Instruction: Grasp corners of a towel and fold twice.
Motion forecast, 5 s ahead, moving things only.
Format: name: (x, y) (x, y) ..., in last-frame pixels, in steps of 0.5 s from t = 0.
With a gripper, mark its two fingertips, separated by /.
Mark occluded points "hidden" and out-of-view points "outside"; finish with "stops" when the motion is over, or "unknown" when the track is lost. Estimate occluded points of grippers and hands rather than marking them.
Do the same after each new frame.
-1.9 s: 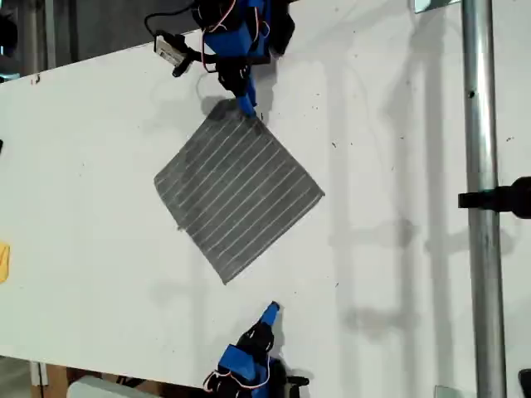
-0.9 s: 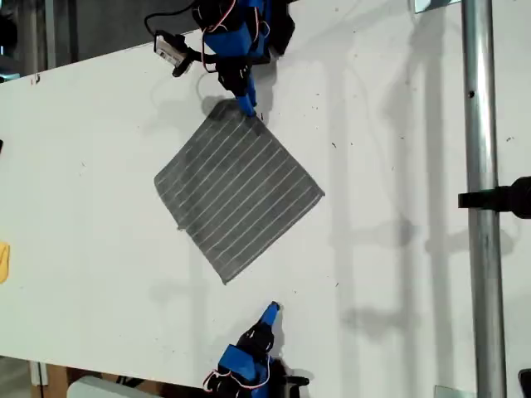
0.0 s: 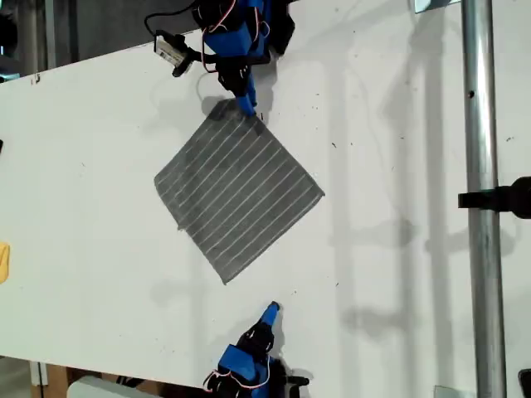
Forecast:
robot's left gripper: (272, 308)/(275, 306) (272, 308)/(275, 306) (272, 308)/(275, 306) (272, 308)/(275, 306) (272, 308)/(275, 306) (267, 306)/(270, 304) (270, 307)/(266, 301) (265, 306)/(265, 306) (263, 302)/(263, 302) (255, 286)/(255, 286) (260, 278)/(260, 278)
robot's right gripper: (253, 102)/(250, 109) (253, 102)/(250, 109) (253, 102)/(250, 109) (253, 102)/(250, 109) (253, 102)/(250, 109) (253, 102)/(250, 109) (250, 105)/(248, 111) (239, 112)/(239, 113) (225, 102)/(225, 104) (223, 81)/(221, 94) (223, 89)/(219, 115)

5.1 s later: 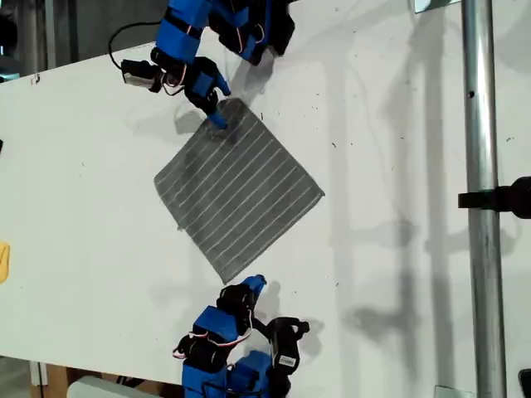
gray striped towel: (236, 187) (236, 188) (236, 190) (236, 187) (236, 187) (236, 187) (236, 187) (237, 188) (241, 190) (247, 199) (253, 211)
robot's left gripper: (260, 278)/(260, 278) (262, 277)/(262, 277) (262, 277)/(262, 277) (263, 277)/(263, 276) (267, 239)/(267, 239) (286, 212)/(286, 211) (287, 210)/(287, 210) (268, 213)/(268, 213) (279, 211)/(279, 211) (290, 242)/(290, 242) (289, 285)/(289, 285)
robot's right gripper: (225, 91)/(222, 116) (229, 91)/(226, 116) (231, 99)/(230, 112) (230, 104)/(230, 104) (230, 104)/(230, 104) (230, 104)/(230, 104) (231, 104)/(231, 105) (232, 107)/(232, 107) (231, 111)/(231, 112) (253, 124)/(253, 125) (267, 160)/(267, 160)

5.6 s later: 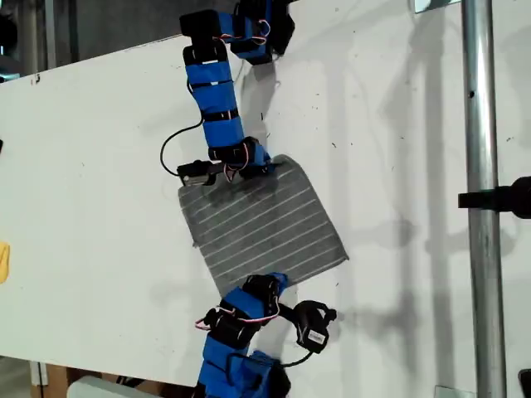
robot's left gripper: (284, 279)/(284, 279) (298, 274)/(298, 273) (309, 270)/(312, 255) (311, 268)/(314, 253) (318, 262)/(322, 246) (331, 249)/(335, 232) (331, 250)/(332, 248) (320, 267)/(320, 266) (303, 295)/(302, 293) (301, 300)/(302, 282) (317, 271)/(321, 252)
robot's right gripper: (266, 156)/(266, 157) (259, 149)/(259, 149) (258, 149)/(258, 149) (258, 148)/(258, 148) (258, 148)/(258, 148) (258, 147)/(258, 147) (258, 147)/(258, 147) (257, 149)/(257, 150) stops

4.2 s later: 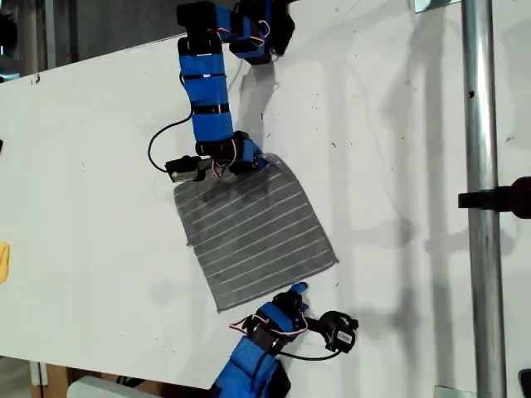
gray striped towel: (254, 229) (254, 229) (253, 230) (253, 230) (255, 226) (256, 222) (245, 220) (228, 218) (231, 217) (232, 214) (233, 210)
robot's left gripper: (303, 301)/(303, 287) (306, 288)/(307, 269) (321, 268)/(325, 248) (327, 259)/(327, 258) (337, 280)/(337, 280) (312, 291)/(312, 291) (229, 279)/(230, 279) (226, 286)/(226, 285) (243, 281)/(243, 280) (238, 308)/(238, 291) (258, 329)/(256, 322)
robot's right gripper: (257, 151)/(257, 151) (257, 151)/(257, 152) (257, 151)/(257, 152) (257, 148)/(258, 149) (292, 149)/(292, 149) (282, 157)/(282, 158) (210, 157)/(210, 157) (214, 154)/(215, 155) (228, 150)/(228, 151) (221, 124)/(222, 137) (229, 87)/(226, 102)

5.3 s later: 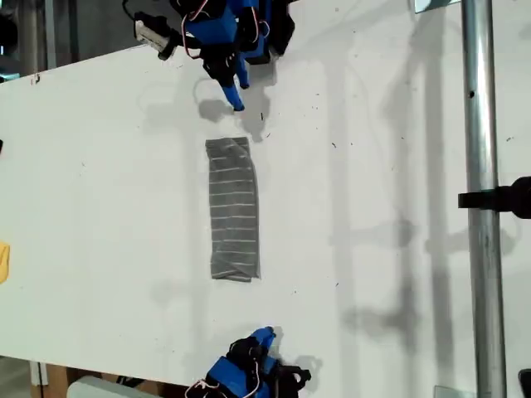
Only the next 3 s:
gray striped towel: (233, 210) (233, 210) (233, 210) (235, 198) (236, 187) (243, 171) (240, 177)
robot's left gripper: (270, 333)/(270, 331) (280, 312)/(280, 312) stops
robot's right gripper: (243, 87)/(237, 104) (238, 90)/(232, 114) (229, 113)/(224, 136) (233, 154)/(231, 178) (228, 118)/(228, 119) (230, 153)/(230, 154) (208, 190)/(207, 214)

